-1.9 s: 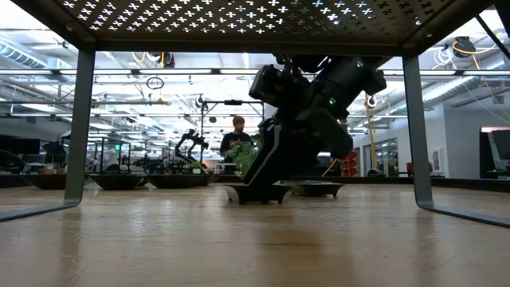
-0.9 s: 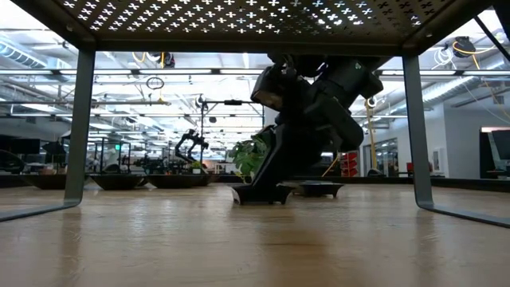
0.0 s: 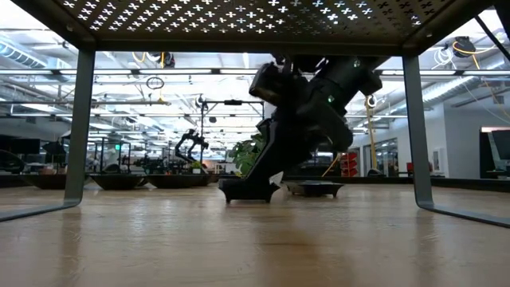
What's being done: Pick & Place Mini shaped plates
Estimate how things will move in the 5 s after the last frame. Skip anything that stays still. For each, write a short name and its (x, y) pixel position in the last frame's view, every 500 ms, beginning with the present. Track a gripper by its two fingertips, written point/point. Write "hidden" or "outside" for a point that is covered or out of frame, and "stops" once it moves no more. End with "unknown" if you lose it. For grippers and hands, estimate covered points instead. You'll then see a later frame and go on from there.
black square footed mini plate: (249, 190) (233, 120) (233, 76) hidden hidden hidden hidden hidden hidden hidden hidden
robot's right gripper: (246, 177)/(246, 177) (237, 102)/(237, 102) (245, 32)/(245, 32) outside outside outside outside outside outside outside (319, 92)/(328, 92)

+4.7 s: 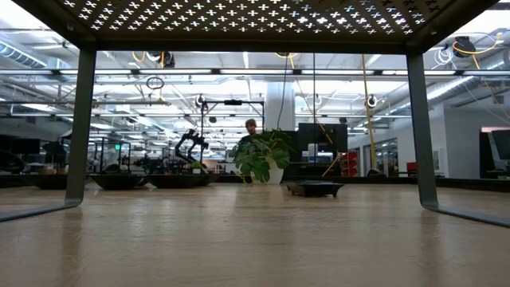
black mini plate: (306, 187) (306, 187) (306, 187) (306, 187) (303, 187) (302, 187) (304, 187) (304, 184) (301, 178) (297, 158) (292, 91)
robot's right gripper: (309, 14)/(317, 18) (329, 127)/(337, 127) (329, 158)/(337, 161) (316, 173)/(324, 175) (310, 183)/(318, 184) (310, 177)/(315, 178) (311, 182)/(317, 184) (312, 182)/(314, 183) (311, 180)/(312, 181) (301, 148)/(301, 148) (295, 74)/(295, 75)

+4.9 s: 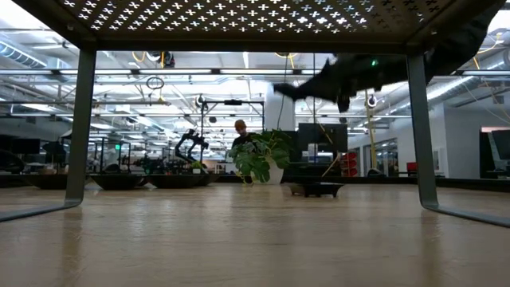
robot's right gripper: (295, 85)/(295, 85) outside outside outside outside outside (334, 5)/(334, 12) (340, 126)/(347, 129) (324, 162)/(330, 165) (314, 179)/(318, 180) (306, 170)/(310, 174)

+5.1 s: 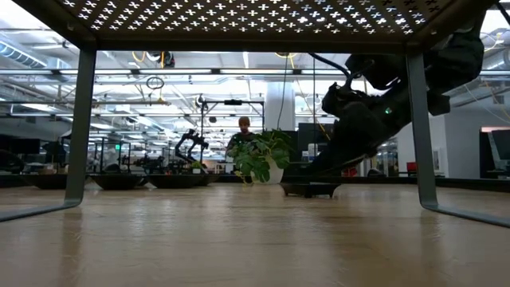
black square footed mini plate: (310, 189) (310, 189) (319, 180) (318, 185) (318, 187) (319, 187) (319, 185) (318, 183) hidden hidden hidden
robot's right gripper: (307, 169)/(309, 174) (317, 183)/(320, 183) (319, 185)/(324, 182) (315, 175)/(320, 171) (319, 184)/(325, 184) (320, 184)/(324, 186) (321, 185)/(322, 185) (309, 169)/(309, 169) (290, 102)/(290, 102) outside outside

